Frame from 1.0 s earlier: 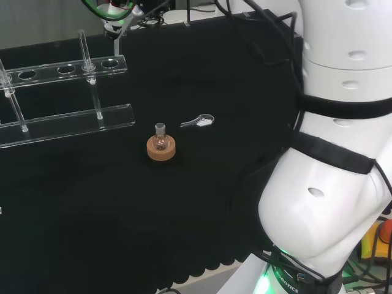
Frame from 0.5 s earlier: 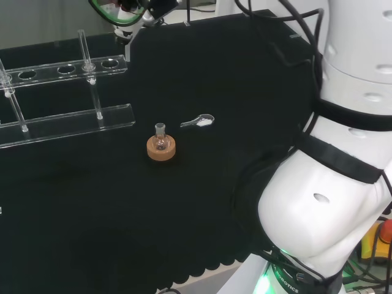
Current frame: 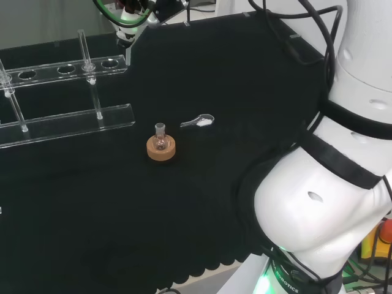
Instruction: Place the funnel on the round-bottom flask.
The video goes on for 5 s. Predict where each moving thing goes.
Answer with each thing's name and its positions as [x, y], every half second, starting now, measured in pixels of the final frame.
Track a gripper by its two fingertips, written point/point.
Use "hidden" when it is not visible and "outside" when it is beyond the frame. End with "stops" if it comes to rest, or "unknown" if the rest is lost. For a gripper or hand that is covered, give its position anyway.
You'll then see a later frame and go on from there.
clear glass funnel: [130, 40] [127, 37] [138, 49] [149, 60] [157, 71] [160, 83] [161, 95] [161, 104] [160, 107] [160, 110] [160, 111]
robot gripper: [121, 40]/[138, 34] [118, 37]/[135, 31] [129, 49]/[146, 42] [140, 60]/[157, 54] [148, 72]/[165, 65] [152, 84]/[168, 77] [153, 96]/[169, 89] [153, 105]/[169, 98] [152, 109]/[168, 102] [151, 111]/[168, 104] [151, 112]/[168, 105]

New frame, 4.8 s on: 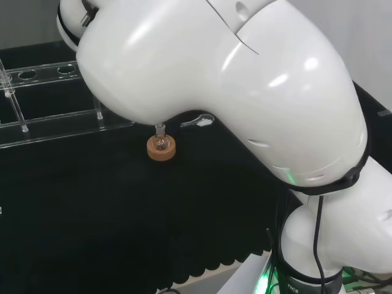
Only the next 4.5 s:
robot gripper: [151, 111]/[168, 105] [151, 113]/[168, 107] [151, 115]/[168, 108] [151, 116]/[168, 109] [151, 117]/[168, 110] [150, 118]/[169, 110] [148, 118]/[171, 109] [145, 116]/[175, 104] [148, 99]/[178, 88] [158, 72]/[188, 61]

